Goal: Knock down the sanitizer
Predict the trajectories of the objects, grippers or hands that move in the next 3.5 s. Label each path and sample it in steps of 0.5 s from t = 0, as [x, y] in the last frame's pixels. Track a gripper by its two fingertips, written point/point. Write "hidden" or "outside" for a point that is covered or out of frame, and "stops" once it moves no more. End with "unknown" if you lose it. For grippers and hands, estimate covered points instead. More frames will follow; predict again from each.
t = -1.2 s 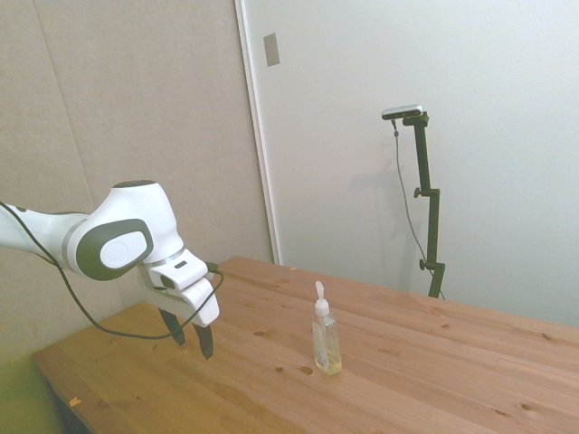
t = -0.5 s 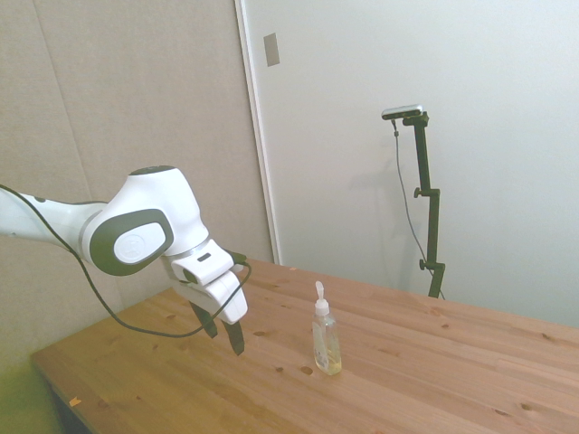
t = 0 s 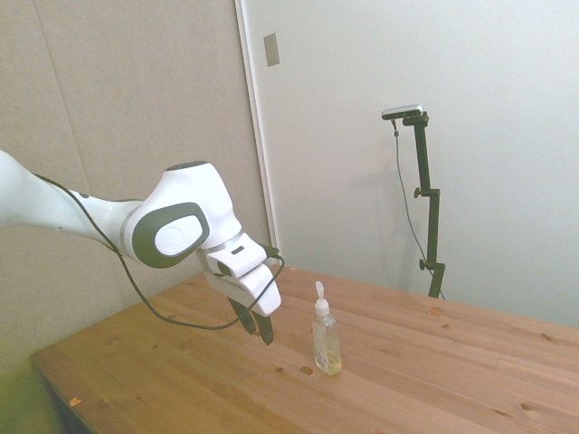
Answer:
clear sanitizer pump bottle: [326, 337] [326, 337] [334, 336] [342, 335] stops
robot gripper: [252, 333]/[269, 344] [282, 338]/[289, 342] [308, 332]/[312, 334] [333, 326]/[336, 327] [350, 315]/[352, 315] [351, 309]/[354, 311] [338, 310]/[346, 315] [300, 309]/[319, 322]

